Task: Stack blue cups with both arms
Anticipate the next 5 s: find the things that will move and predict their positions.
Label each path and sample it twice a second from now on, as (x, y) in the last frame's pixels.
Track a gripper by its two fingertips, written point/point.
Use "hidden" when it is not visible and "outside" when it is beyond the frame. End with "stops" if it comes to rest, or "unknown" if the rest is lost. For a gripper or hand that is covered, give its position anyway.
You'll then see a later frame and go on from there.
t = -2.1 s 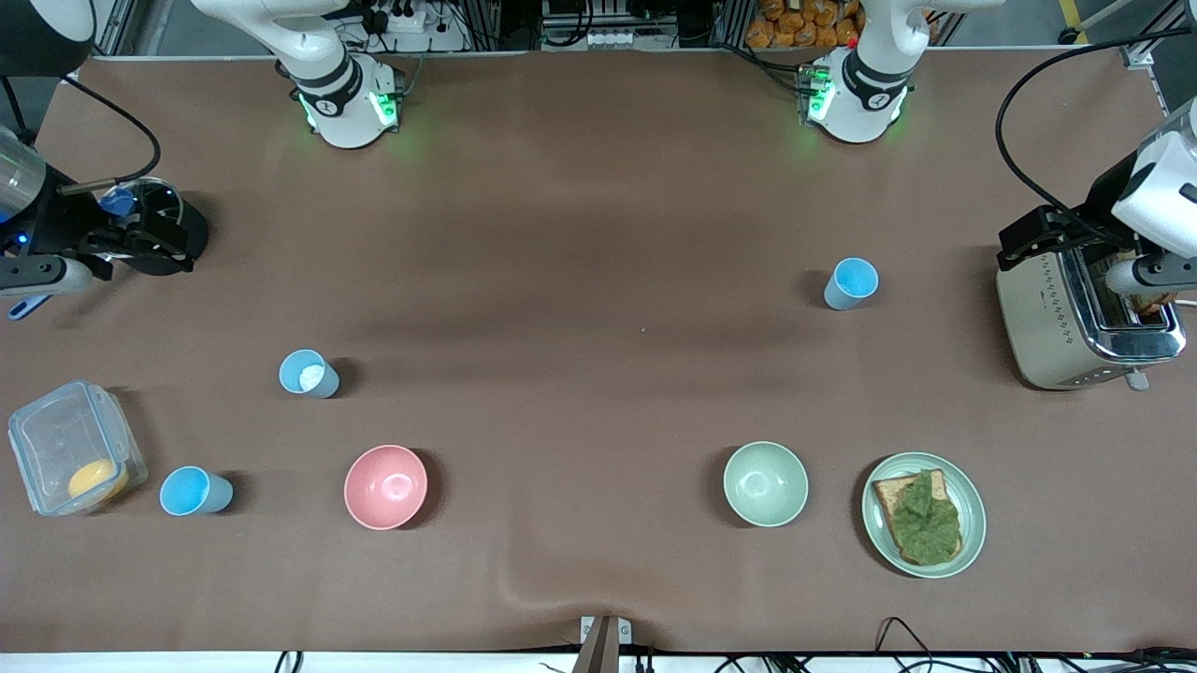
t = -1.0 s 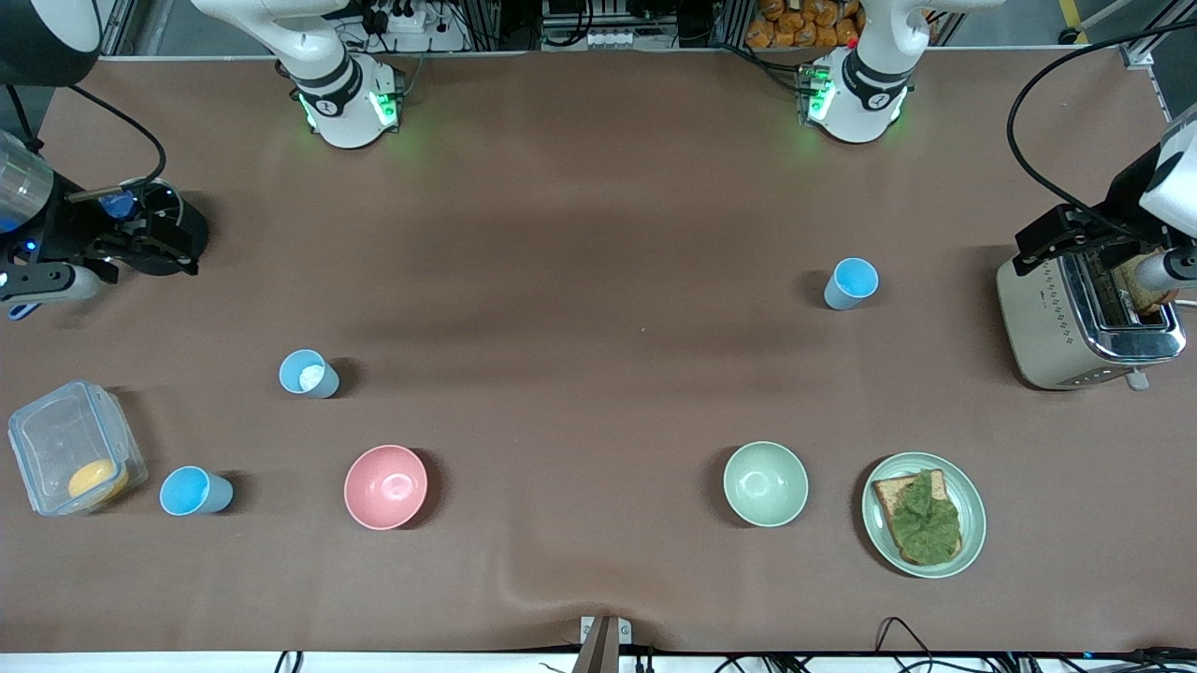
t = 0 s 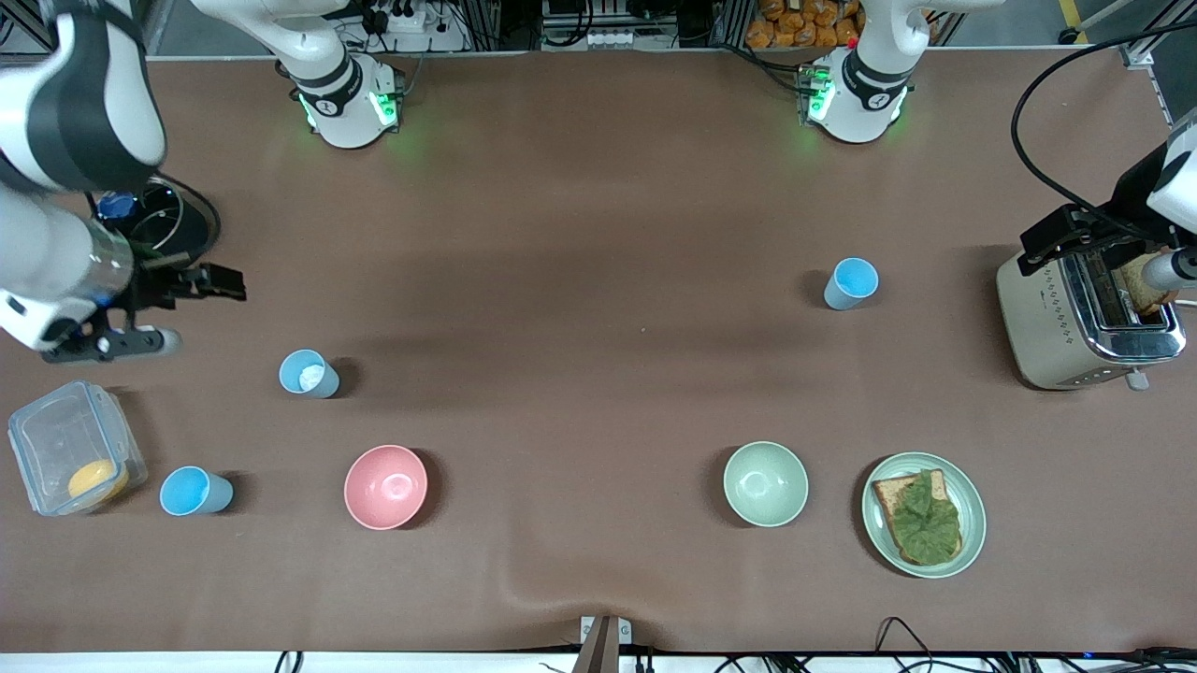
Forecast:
blue cup with white inside: (309, 374) (309, 374) (310, 374) (336, 367) (401, 349) (466, 332) (564, 321) (603, 319) stops
robot's left gripper: (1025, 270)/(1104, 263) (1025, 270)/(1104, 263) (1024, 270)/(1104, 264) (1024, 271)/(1104, 264) (1026, 274)/(1106, 267) (1024, 274)/(1103, 268) (1011, 281)/(1088, 274) (994, 290)/(1070, 285) (973, 298)/(1044, 294) (890, 318)/(955, 317) (819, 318)/(876, 319)
robot's right gripper: (175, 301)/(241, 293) (225, 355)/(282, 349) (250, 378)/(300, 369) (283, 375)/(309, 370) (321, 363)/(323, 363) (442, 332)/(444, 332) (575, 316)/(577, 316) (580, 323)/(586, 323) (557, 318)/(598, 320) (401, 312)/(462, 317) (211, 312)/(276, 305)

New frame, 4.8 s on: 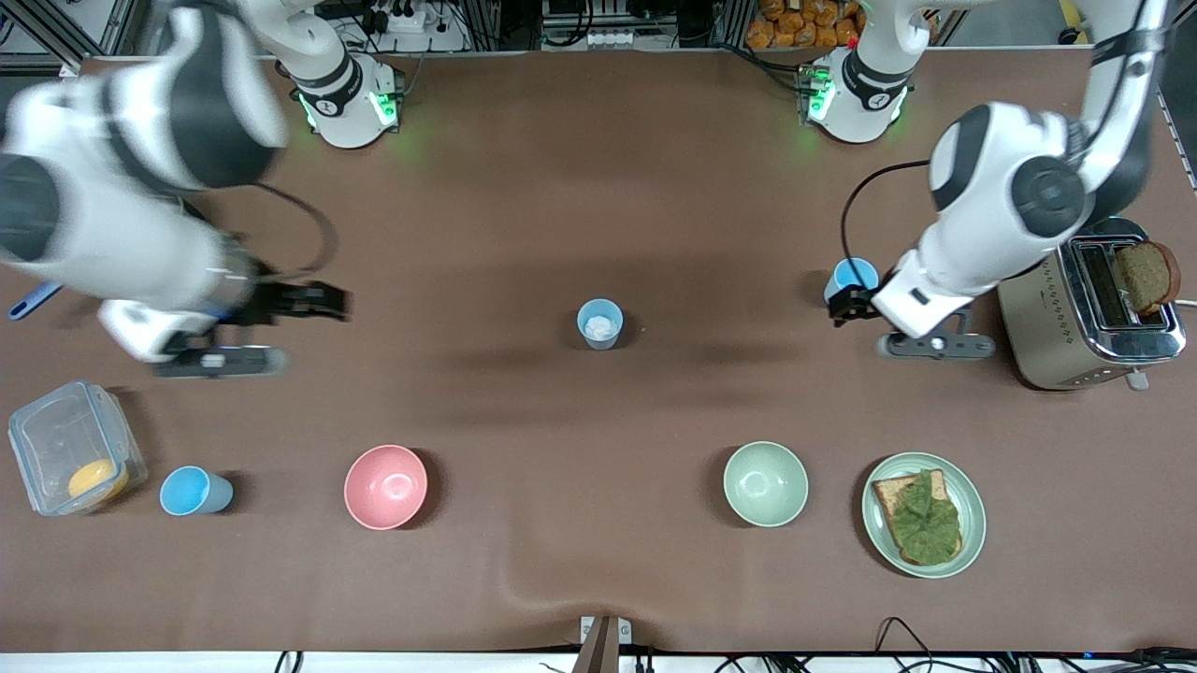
plain blue cup: (851, 282) (851, 282) (851, 282) (851, 282) (851, 282) (852, 283) (819, 301) (740, 307) (666, 302) (613, 309) (603, 312)
robot's left gripper: (838, 322)/(897, 324) (805, 308)/(858, 308) (801, 290)/(850, 289) (802, 282)/(850, 280) (806, 279)/(848, 278) (833, 279)/(841, 279) (826, 301)/(828, 301) (722, 292)/(725, 292) (646, 284)/(648, 285) (605, 299)/(607, 299) (578, 292)/(580, 292)
robot's right gripper: (274, 317)/(340, 313) (181, 300)/(248, 290) (159, 303)/(228, 296) (133, 271)/(204, 264) stops

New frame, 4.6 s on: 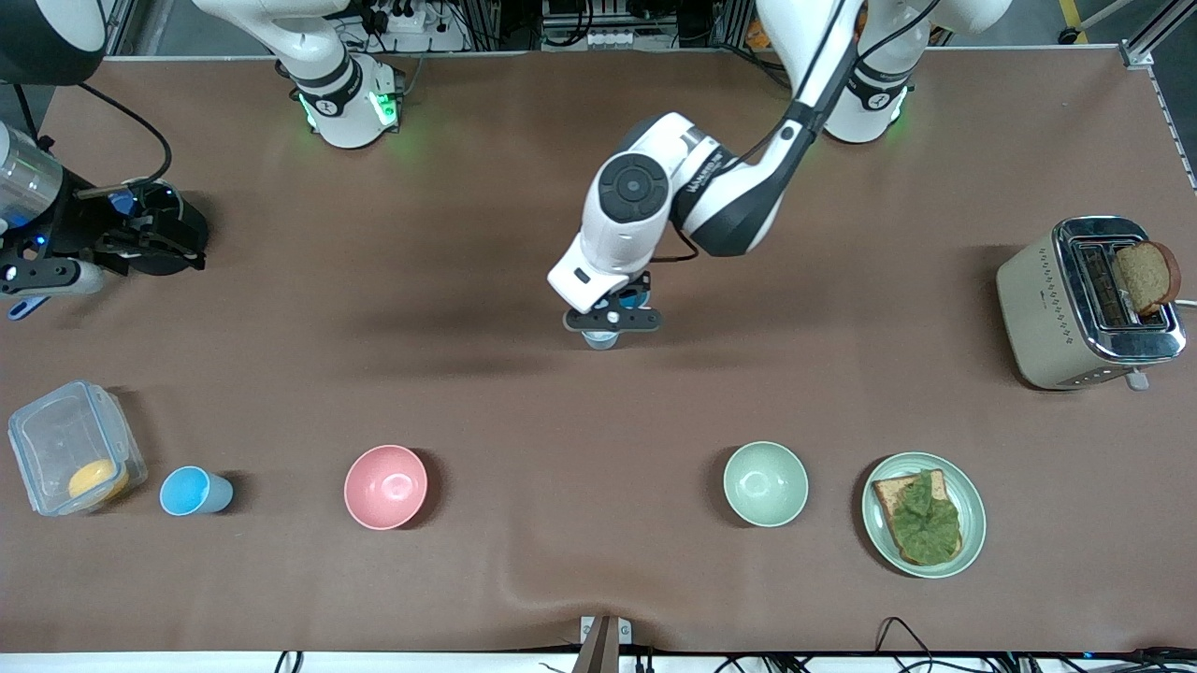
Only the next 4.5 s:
robot's left gripper: (598, 298)/(600, 298) (579, 293)/(580, 293) (581, 299)/(583, 299) (582, 300)/(584, 300) (571, 300)/(594, 300) (589, 304)/(647, 300) (728, 300)/(792, 293) (918, 252)/(989, 254) (981, 222)/(1055, 222) (993, 221)/(1069, 220)

